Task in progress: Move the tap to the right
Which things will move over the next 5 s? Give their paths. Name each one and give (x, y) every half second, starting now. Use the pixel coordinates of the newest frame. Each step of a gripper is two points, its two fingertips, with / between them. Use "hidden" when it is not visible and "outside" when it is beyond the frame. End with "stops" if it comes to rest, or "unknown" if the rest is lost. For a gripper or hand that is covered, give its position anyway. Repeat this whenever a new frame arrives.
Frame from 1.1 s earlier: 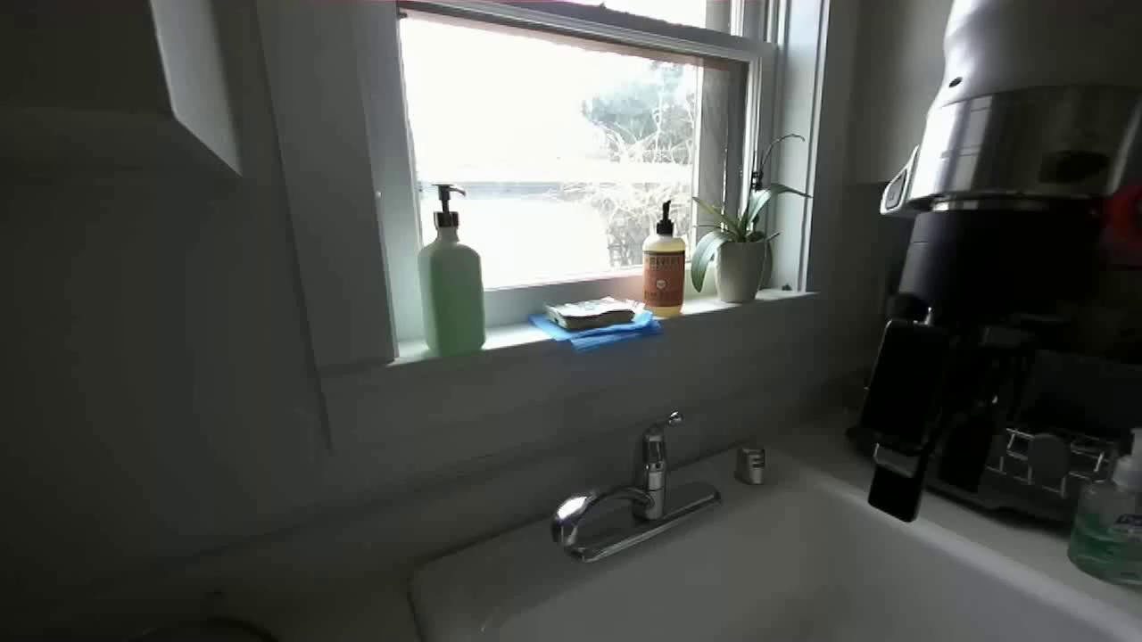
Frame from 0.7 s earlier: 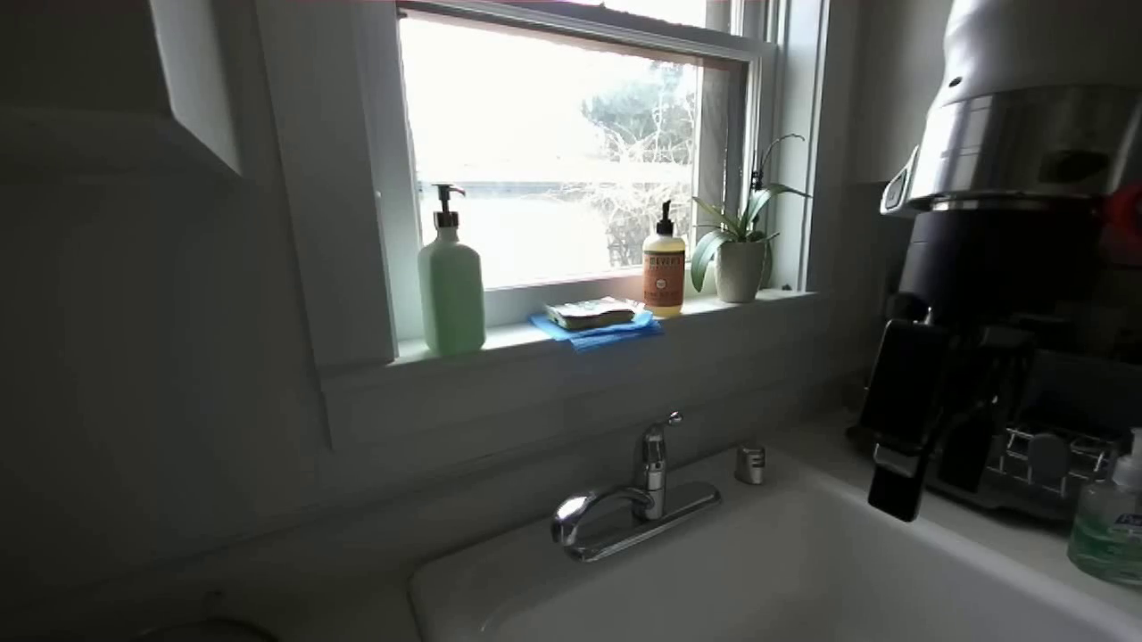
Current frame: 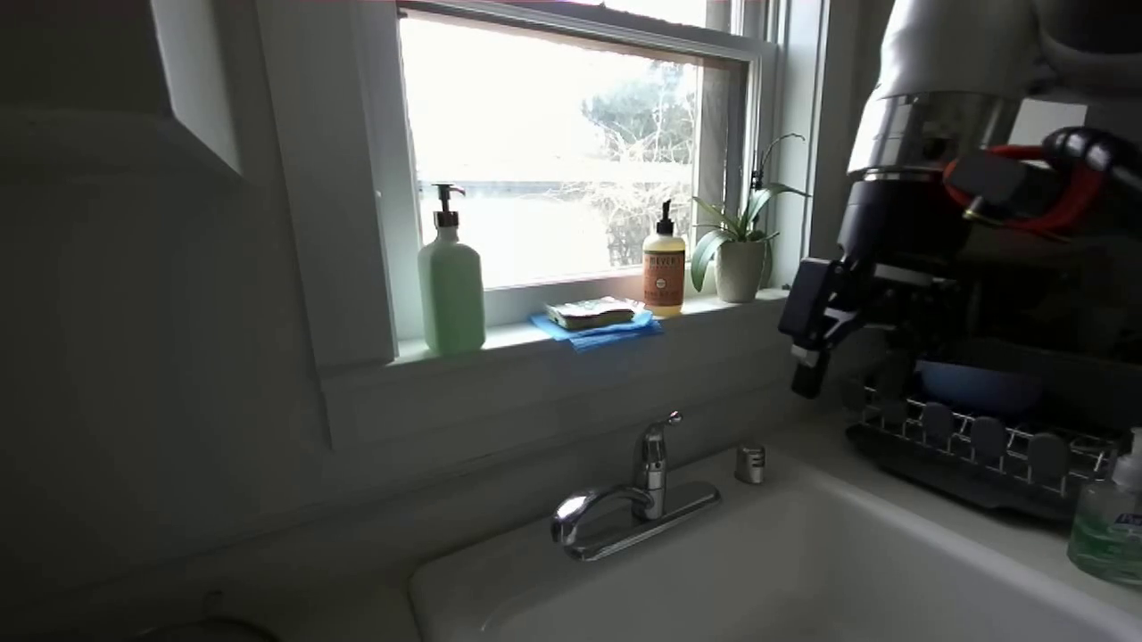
chrome tap spout: (596, 508) (596, 508) (596, 508) (596, 508) (596, 508) (596, 508) (596, 508) (605, 510) (632, 513) (658, 517) (692, 512)
gripper: (887, 400)/(807, 397) (780, 416)/(697, 412) (691, 453)/(605, 445) (650, 488)/(565, 477) (668, 504)/(577, 502) (668, 496)/(577, 496) (650, 503)/(561, 500) (646, 517)/(559, 514) (669, 514)/(581, 520) (713, 506)/(630, 527) (769, 497)/(697, 529)

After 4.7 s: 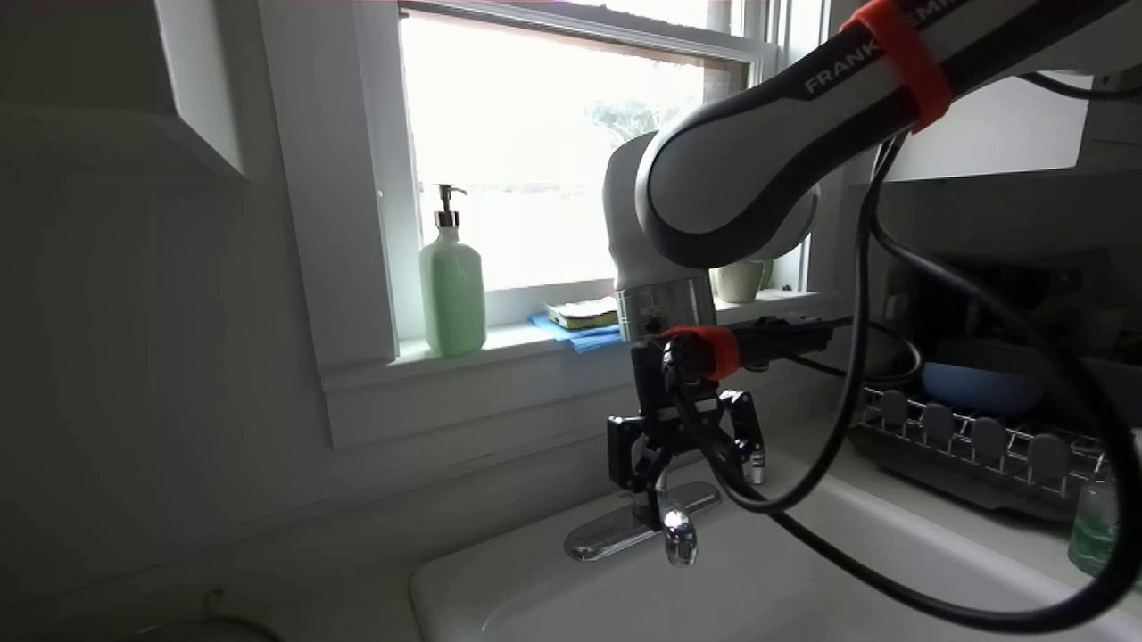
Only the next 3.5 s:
chrome tap spout: (671, 519) (711, 506) (748, 492) (760, 477) stops
gripper: (736, 502)/(658, 528) (799, 488)/(734, 525) (838, 462)/(795, 505) (858, 435)/(829, 477) (876, 407)/(856, 444) (870, 389)/(859, 423) (876, 347)/(870, 373) (877, 288)/(874, 308)

